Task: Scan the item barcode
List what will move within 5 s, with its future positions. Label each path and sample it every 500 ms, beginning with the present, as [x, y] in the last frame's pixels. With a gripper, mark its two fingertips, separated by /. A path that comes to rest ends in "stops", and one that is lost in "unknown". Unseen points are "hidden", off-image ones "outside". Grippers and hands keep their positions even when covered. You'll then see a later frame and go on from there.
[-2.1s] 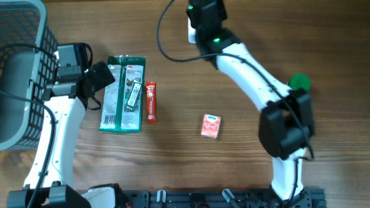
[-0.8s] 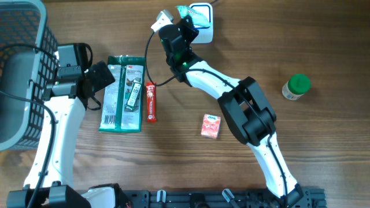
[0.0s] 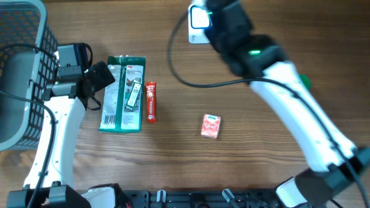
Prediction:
robot's right gripper: [228, 19]/[228, 19] [265, 84]/[265, 83] [260, 92]/[273, 91] [235, 87]/[252, 88] [207, 102]/[221, 100] [192, 123]/[204, 120] [180, 118]/[207, 115] [202, 125]/[209, 124] [220, 125]/[220, 125] [214, 119]/[231, 116] [207, 140]/[230, 137]

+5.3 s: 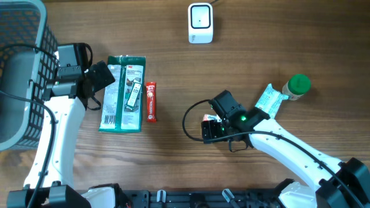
small red tissue pack: [210, 126] [210, 126] [210, 126] [210, 126] [210, 126] [210, 126] [210, 126] [210, 126] [210, 125] [213, 120] [215, 112]
robot's right gripper: [203, 134]/[225, 132] [195, 126]/[217, 123] [198, 128]/[217, 125] [209, 127]/[230, 125] [213, 131]/[230, 131] [216, 127]/[224, 128] [215, 125]/[221, 126] [216, 126]/[218, 127] [215, 126]/[216, 126] [221, 113]/[221, 113] [221, 110]/[221, 109]

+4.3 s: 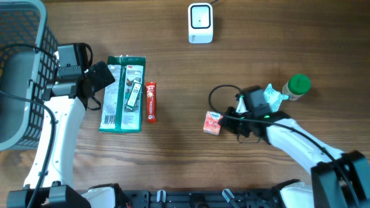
small red tissue pack: [213, 123] [214, 115] [217, 106] [222, 105] [222, 105] [218, 103] [215, 100] [211, 102] [206, 118] [210, 119] [220, 74]
robot's right gripper: [220, 122]/[220, 122] [220, 111]/[220, 111] [225, 101]/[225, 101] [229, 101]/[229, 101] [229, 101]/[229, 101] [229, 101]/[229, 101] [227, 96]/[227, 96] [213, 103]/[213, 103] [201, 118]/[201, 118] [221, 121]/[221, 121] [232, 72]/[232, 72]

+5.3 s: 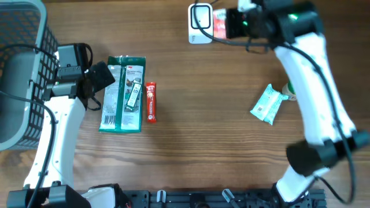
small red tissue pack: [221, 24] hidden hidden hidden [268, 46] [264, 88] [260, 104] [259, 109] stops
robot's right gripper: [229, 19]/[229, 19] [214, 3]/[214, 3] [211, 5]/[211, 5] [212, 11]/[213, 11] [273, 35]/[273, 35] [271, 89]/[272, 89] [267, 106]/[268, 106] [257, 104]/[279, 107] [257, 85]/[284, 88] [221, 91]/[234, 91] [164, 98]/[179, 96]

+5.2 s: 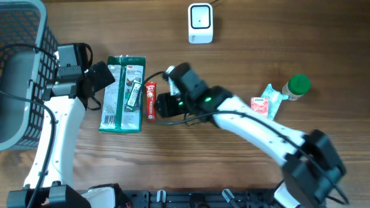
red Nescafe stick sachet: [151, 102] [151, 102] [152, 102] [164, 97] [178, 91] [180, 93] [203, 95] [221, 84] [206, 78] [193, 87] [182, 93]
robot's right gripper: [155, 107]/[166, 104] [149, 118]/[154, 116] [151, 114]/[156, 112] [182, 106]/[183, 106] [184, 102]/[184, 102] [188, 100]/[188, 101] [207, 103]/[207, 103] [223, 96]/[223, 96] [208, 95]/[208, 95] [196, 101]/[197, 101] [187, 105]/[187, 105]

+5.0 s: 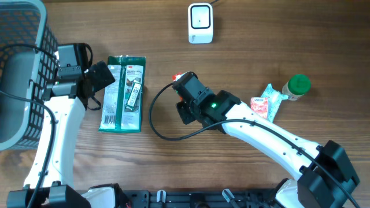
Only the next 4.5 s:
red Nescafe stick sachet: [182, 93] [184, 93] [186, 98] [189, 105] [191, 112] stops
robot's right gripper: [187, 105]/[187, 105] [186, 105]/[187, 105] [192, 104]/[192, 104] [194, 117]/[195, 117] [184, 118]/[204, 113] [189, 110]/[214, 102] [190, 109]/[215, 101] [193, 91]/[219, 86] [202, 94]/[226, 89] [201, 100]/[225, 97]

